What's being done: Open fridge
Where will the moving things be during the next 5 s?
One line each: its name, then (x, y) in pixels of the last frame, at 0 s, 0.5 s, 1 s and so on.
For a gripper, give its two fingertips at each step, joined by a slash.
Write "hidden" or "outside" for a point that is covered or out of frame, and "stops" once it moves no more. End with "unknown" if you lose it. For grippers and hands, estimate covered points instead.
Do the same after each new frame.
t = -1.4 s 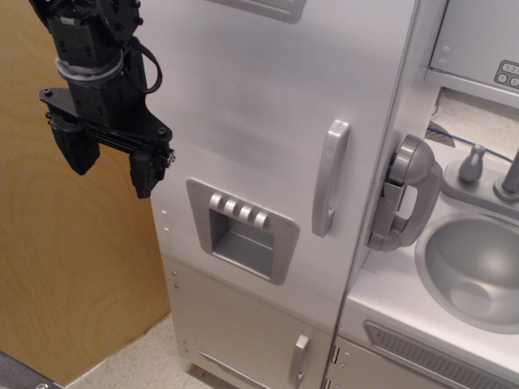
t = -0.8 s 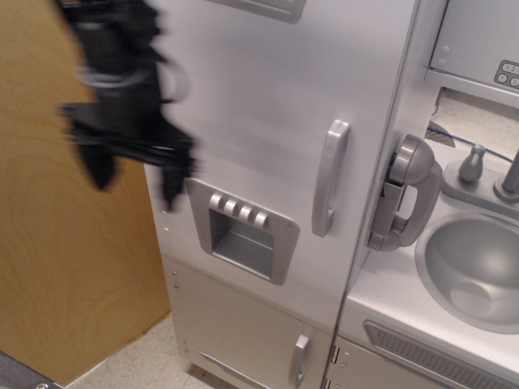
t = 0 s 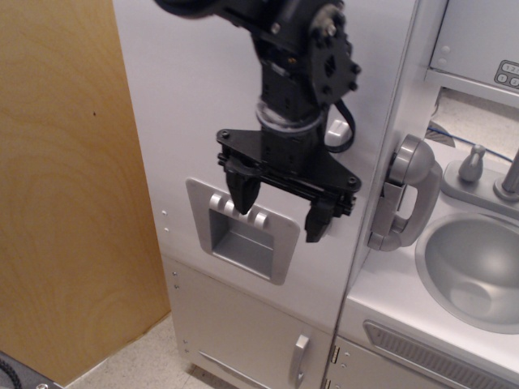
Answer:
silver toy fridge door: (263, 141) (263, 141) (263, 141) (263, 141) (260, 143) (239, 157) (216, 167) (206, 170) stops
black robot gripper: (244, 214)/(312, 241) (267, 214)/(333, 235) (286, 205)/(350, 221) (299, 199)/(345, 211) (298, 210)/(323, 219) (238, 239)/(267, 252) (177, 266)/(228, 300) (191, 322)/(246, 374) (270, 359)/(345, 387) (324, 319)/(392, 361) (304, 276)/(371, 306)

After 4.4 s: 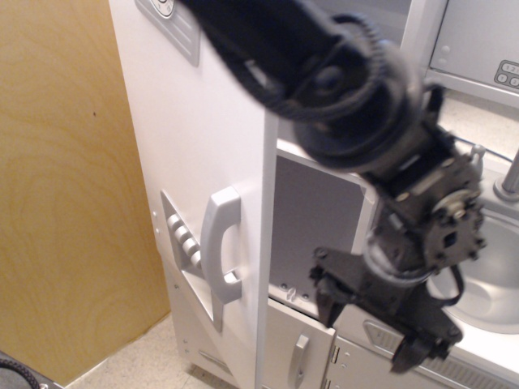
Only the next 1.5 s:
silver toy fridge door: (204, 170) (204, 170) (200, 172) (160, 177)
black robot gripper: (328, 327)/(397, 372) (308, 285)/(375, 317) (268, 259)/(332, 283) (202, 251)/(268, 273)

